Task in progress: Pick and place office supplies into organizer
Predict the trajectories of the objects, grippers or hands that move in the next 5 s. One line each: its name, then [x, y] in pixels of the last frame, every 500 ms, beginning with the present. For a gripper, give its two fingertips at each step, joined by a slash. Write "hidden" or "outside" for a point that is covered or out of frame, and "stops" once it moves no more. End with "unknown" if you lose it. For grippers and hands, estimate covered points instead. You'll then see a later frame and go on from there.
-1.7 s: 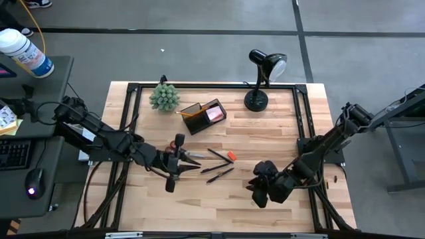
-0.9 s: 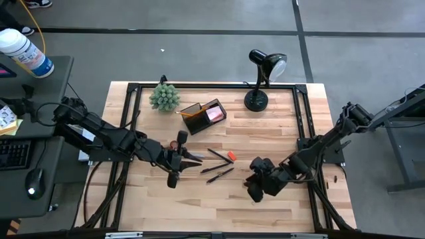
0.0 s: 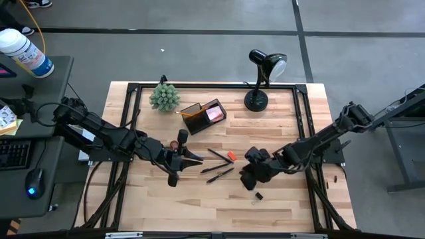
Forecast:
robot's left gripper: [203, 161]/[202, 163] [203, 157]/[203, 158] [203, 140]/[203, 142] [204, 144]/[204, 146] [203, 151]/[202, 153] [205, 154]/[204, 156] [205, 155]/[204, 156] [203, 159]/[203, 161] stops
robot's right gripper: [239, 173]/[242, 169] [241, 168]/[243, 164] [249, 163]/[250, 158] [254, 165]/[255, 160] [258, 170]/[257, 165] [265, 192]/[263, 188] [261, 197]/[257, 193] [252, 200]/[249, 196] stops

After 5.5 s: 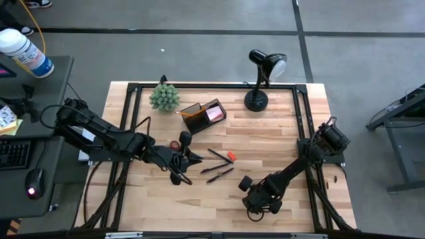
robot's left gripper: [202, 159]/[202, 161] [202, 159]/[202, 161] [201, 166]/[200, 168] [188, 175]/[187, 177] [184, 175]/[183, 176] [182, 178]/[181, 179] [182, 178]/[181, 179] [181, 177]/[180, 179] [178, 175]/[177, 176] [173, 173]/[172, 173] [177, 171]/[175, 171]
robot's right gripper: [256, 200]/[253, 198] [254, 196]/[254, 196] [238, 169]/[238, 169] [212, 132]/[212, 132] [201, 127]/[201, 127] [196, 122]/[196, 122] [198, 122]/[197, 121] [198, 127]/[197, 124] [214, 150]/[213, 148] [226, 189]/[226, 189] [230, 203]/[230, 203]

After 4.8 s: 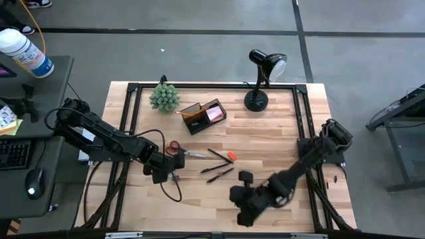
robot's left gripper: [175, 170]/[173, 170] [177, 171]/[175, 171] [176, 175]/[174, 175] [176, 176]/[175, 176] [177, 169]/[176, 170] [176, 172]/[175, 172] [177, 174]/[175, 174] [176, 174]/[174, 174] [176, 173]/[176, 173] [188, 163]/[188, 163] [196, 132]/[196, 132]
robot's right gripper: [230, 200]/[230, 200] [228, 209]/[228, 209] [220, 202]/[220, 202] [216, 195]/[216, 195] stops

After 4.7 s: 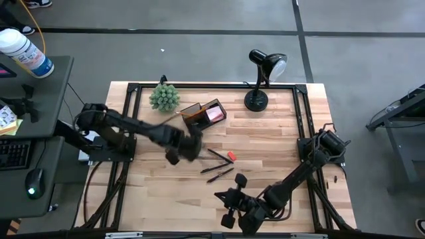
robot's left gripper: [191, 146]/[191, 146] [201, 130]/[201, 130] [201, 123]/[201, 123] [196, 125]/[196, 125] [196, 122]/[196, 122] [200, 123]/[200, 123] [201, 122]/[203, 126] [200, 137]/[199, 141] [188, 144]/[186, 148] [175, 148]/[173, 151] [174, 144]/[172, 148]
robot's right gripper: [215, 194]/[215, 194] [215, 194]/[215, 194] [215, 194]/[215, 194] [215, 194]/[215, 194] [214, 194]/[214, 194] [214, 194]/[214, 194] [214, 195]/[214, 195] [222, 203]/[222, 203] [223, 204]/[223, 204] [222, 202]/[222, 201] [219, 199]/[219, 199]

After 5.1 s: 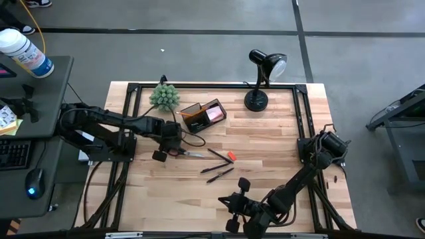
red-handled scissors: [181, 151] [181, 151] [181, 151] [181, 151] [181, 151] [181, 151] [181, 152] [178, 145] [174, 138] [173, 128] [176, 111]
robot's left gripper: [173, 145]/[172, 148] [173, 145]/[171, 149] [173, 147]/[171, 151] [173, 147]/[171, 151] [174, 147]/[172, 151] [175, 147]/[173, 151] [174, 149]/[172, 153] [174, 150]/[172, 153] [172, 149]/[172, 151] [173, 116]/[173, 118] [162, 94]/[161, 96]

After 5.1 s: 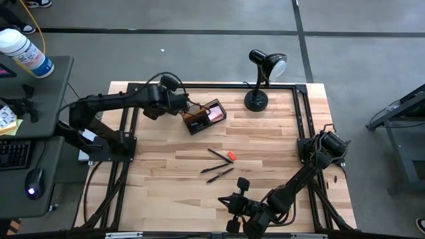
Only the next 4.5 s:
red-handled scissors: [176, 108] hidden hidden hidden hidden hidden hidden hidden [173, 124] [173, 125]
robot's left gripper: [162, 92]/[161, 93] [168, 92]/[167, 94] [170, 89]/[168, 90] [169, 90]/[168, 91] [172, 94]/[171, 95] [174, 94]/[172, 96] [175, 95]/[173, 96] [174, 98]/[171, 100] [175, 96]/[168, 101] [170, 102]/[165, 109]

